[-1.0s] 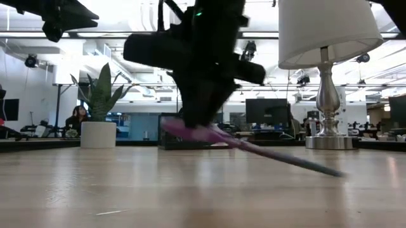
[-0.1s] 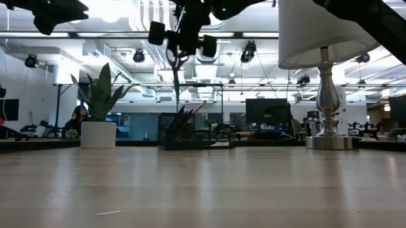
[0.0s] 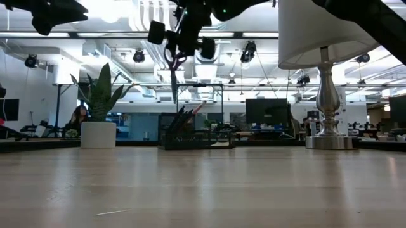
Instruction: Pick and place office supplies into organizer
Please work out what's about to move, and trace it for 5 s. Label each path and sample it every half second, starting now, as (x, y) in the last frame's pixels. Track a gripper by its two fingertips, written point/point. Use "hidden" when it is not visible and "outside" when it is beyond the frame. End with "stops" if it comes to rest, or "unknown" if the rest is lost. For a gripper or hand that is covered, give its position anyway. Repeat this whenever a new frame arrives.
purple-handled scissors: (174, 73) (169, 94) (172, 104) (175, 112) (178, 117) stops
robot's left gripper: (85, 23)/(86, 18) (85, 29)/(86, 24) (85, 30)/(86, 26) (85, 30)/(86, 26) (85, 30)/(86, 26) (86, 31)/(87, 27) (88, 33)/(90, 28) (88, 33)/(90, 27) (83, 9)/outside (72, 0)/outside (87, 12)/(79, 2)
robot's right gripper: (174, 56)/(177, 57) (170, 70)/(173, 71) (172, 78)/(178, 79) (168, 87)/(178, 87) (150, 55)/(161, 57) (129, 33)/(139, 39) (140, 12)/(148, 19) outside outside outside (306, 8)/(299, 20)

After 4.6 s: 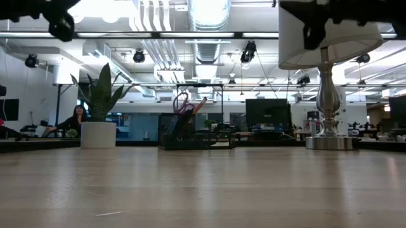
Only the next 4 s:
robot's left gripper: outside (92, 25)/(85, 15) (104, 54)/(100, 45) (97, 42)/(92, 33) (89, 36)/(81, 25) stops
robot's right gripper: outside/(278, 1) (308, 16)/(301, 28) (300, 28)/(296, 38) (296, 39)/(294, 49) (295, 36)/(293, 47) (301, 22)/(298, 33) (326, 40)/(319, 48) (328, 35)/(320, 41) (328, 36)/(320, 41)

